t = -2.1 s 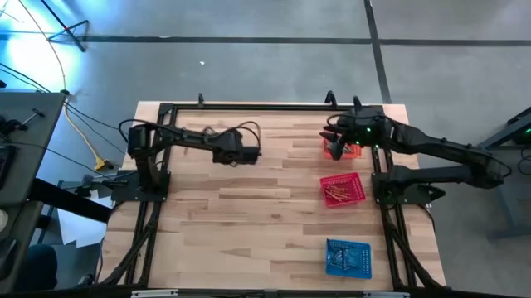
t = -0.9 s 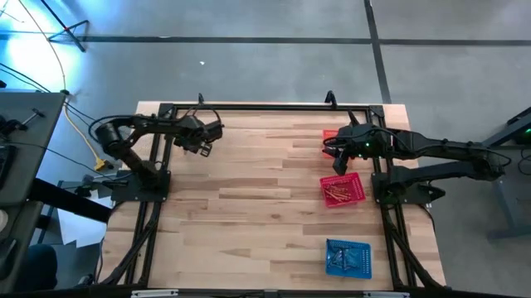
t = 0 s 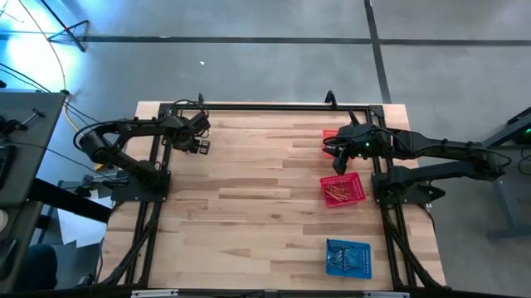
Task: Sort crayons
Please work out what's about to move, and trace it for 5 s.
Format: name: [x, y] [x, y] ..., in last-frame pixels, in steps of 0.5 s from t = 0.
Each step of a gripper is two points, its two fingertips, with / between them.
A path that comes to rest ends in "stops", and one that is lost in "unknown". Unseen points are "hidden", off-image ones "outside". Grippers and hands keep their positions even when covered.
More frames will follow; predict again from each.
reddish-brown crayon: hidden hidden hidden hidden hidden [273, 146] [296, 158] [301, 160] [305, 159] stops
robot's left gripper: [186, 148]/[192, 150] [186, 149]/[186, 149] [187, 144]/[187, 144] [208, 134]/[208, 134] [250, 137]/[250, 137] [272, 148]/[272, 148] [298, 164]/[298, 164] [301, 163]/[301, 163] [306, 161]/[306, 161] [310, 162]/[310, 162] [310, 165]/[310, 165]
robot's right gripper: [323, 150]/[326, 144] [323, 150]/[326, 144] [323, 150]/[326, 144] [324, 150]/[326, 145] [324, 152]/[326, 147] [308, 153]/[310, 147] [308, 156]/[310, 151] [308, 163]/[309, 157] stops

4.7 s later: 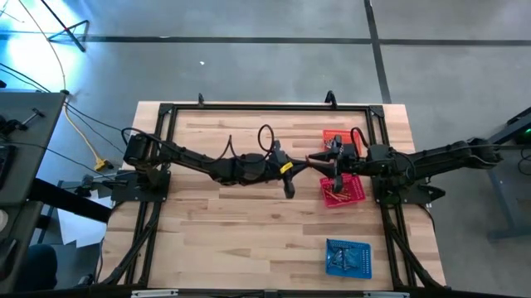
reddish-brown crayon: [307, 161] [308, 162] [309, 161] [309, 160] [309, 160] [309, 158] [330, 164] [325, 184] [327, 190] [331, 190] [334, 191]
robot's right gripper: [309, 164]/[309, 157] [308, 162]/[309, 155] [309, 162]/[309, 156] [309, 161]/[309, 159] [309, 161]/[309, 160] [309, 158]/[309, 158] [339, 159]/[339, 159] [340, 187]/[340, 187] [339, 189]/[340, 189] [336, 191]/[339, 187] [334, 185]/[335, 178]

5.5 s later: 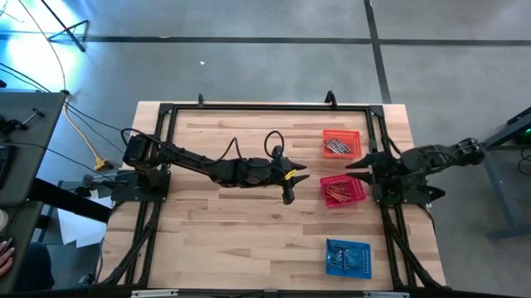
robot's left gripper: [307, 168]/[310, 175] [307, 169]/[310, 176] [307, 169]/[309, 177] [307, 169]/[309, 177] [308, 171]/[310, 178] [298, 191]/[298, 198] [269, 188]/[267, 195] [225, 179]/[224, 186] [214, 176]/[212, 183] [209, 178]/[207, 185] [210, 179]/[208, 187]
robot's right gripper: [345, 174]/[345, 168] [339, 178]/[338, 173] [335, 181]/[335, 176] [333, 184]/[332, 179] stops

